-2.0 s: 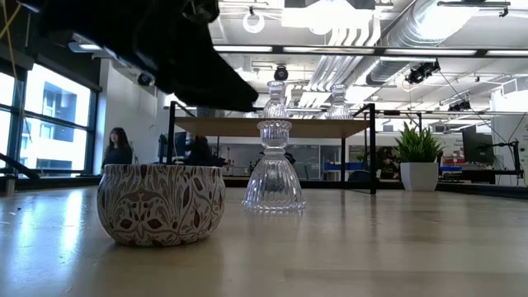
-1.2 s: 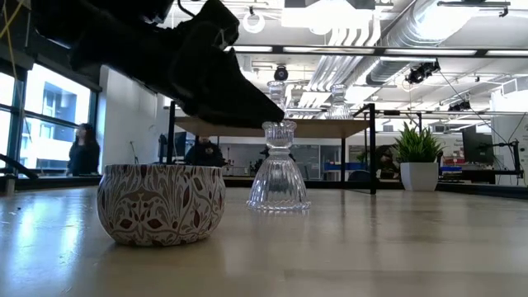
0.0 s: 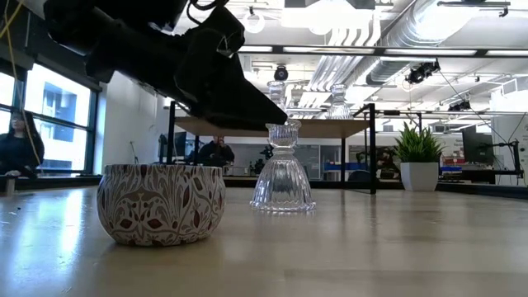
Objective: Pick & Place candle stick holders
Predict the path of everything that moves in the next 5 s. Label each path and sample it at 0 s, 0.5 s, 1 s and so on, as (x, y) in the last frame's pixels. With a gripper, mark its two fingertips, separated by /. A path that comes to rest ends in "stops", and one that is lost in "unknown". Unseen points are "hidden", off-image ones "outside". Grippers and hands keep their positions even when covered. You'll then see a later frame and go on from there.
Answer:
clear ribbed glass candlestick holder: (283, 166) (283, 166) (283, 166) (284, 166) (285, 166) (283, 158) (285, 117) (291, 58) (301, 26) (311, 3) (307, 1)
robot's left gripper: (281, 127)/(287, 118) (284, 127)/(287, 114) (285, 131)/(289, 119) (304, 139)/(311, 133) (299, 143)/(307, 141) (299, 144)/(304, 143) (301, 101)/(305, 94) (307, 22)/(307, 3) outside outside outside

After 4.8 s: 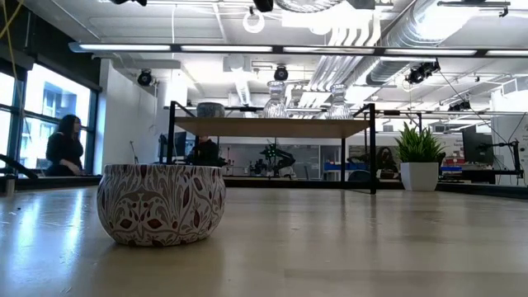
clear ribbed glass candlestick holder: (307, 1) hidden hidden hidden hidden hidden (315, 1) (317, 10) (320, 22) (320, 38) (316, 61)
robot's right gripper: outside outside outside outside outside outside outside outside (314, 11)/(324, 23) (303, 47)/(315, 53) (302, 81)/(314, 86)

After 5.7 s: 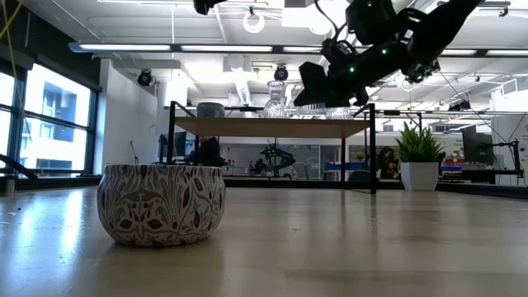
clear ribbed glass candlestick holder: (311, 93) (310, 91) (309, 91) (308, 91) (307, 91) (302, 93) (295, 97) stops
clear ribbed glass candlestick holder: (276, 101) (276, 101) (276, 101) (276, 101) (275, 101) (271, 102) (262, 102) stops
robot's right gripper: (296, 101)/(311, 104) (296, 100)/(312, 104) (295, 101)/(311, 106) (293, 100)/(309, 106) (293, 98)/(309, 105) (286, 111)/(302, 118) (278, 111)/(295, 115) (278, 108)/(295, 111) stops

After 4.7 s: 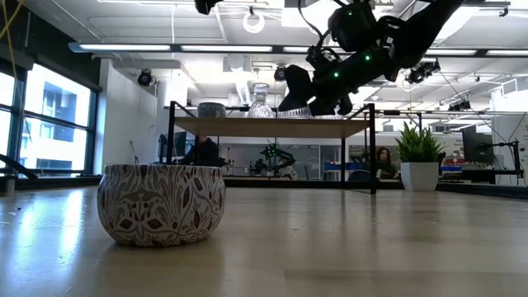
robot's left gripper: outside outside outside outside outside outside outside outside (248, 11)/outside (190, 11)/outside (180, 31)/outside
robot's right gripper: (280, 107)/(297, 112) (280, 106)/(297, 112) (278, 103)/(296, 108) (275, 102)/(298, 109) (275, 102)/(299, 109) (276, 92)/(300, 96) (284, 67)/(308, 71) (291, 15)/(311, 20) outside/(333, 4) outside outside

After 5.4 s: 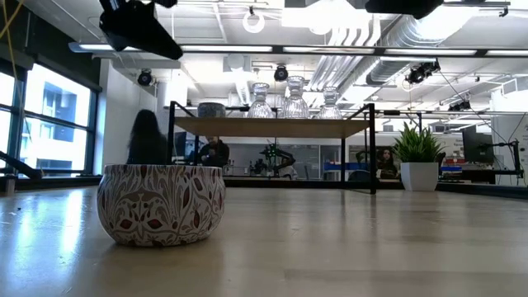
robot's left gripper: (182, 52)/outside (174, 81)/(161, 32) (167, 109)/(140, 52) (182, 131)/(147, 50) (168, 145)/(152, 59) (159, 148)/(171, 56) outside (135, 35)/outside (175, 82)/(231, 26) (171, 138)/(225, 100) (159, 157)/(214, 110)
robot's right gripper: outside/(367, 7) outside/(367, 7) outside/(367, 9) (386, 1)/(361, 32) outside/(362, 29) outside/(381, 5) outside outside outside outside outside

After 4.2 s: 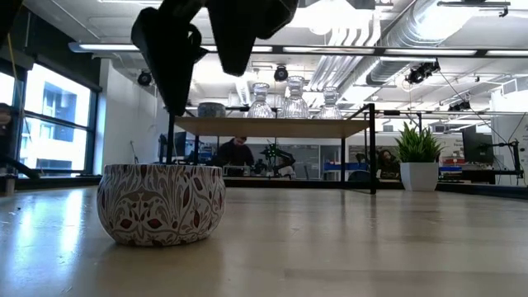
round brown and white patterned candle holder: (161, 205) (161, 205) (161, 205) (161, 205) (161, 205) (164, 204) (166, 203) (153, 171) (162, 62) (229, 13) (248, 40)
robot's left gripper: (180, 110)/(237, 68) (158, 154)/(212, 120) (168, 158)/(222, 120) (166, 159)/(218, 129) (137, 199)/(178, 192) (156, 210)/(201, 212) (144, 252)/(173, 288) (130, 247)/(149, 272) (146, 100)/(164, 85) (229, 37)/(257, 12) (245, 55)/(267, 44)

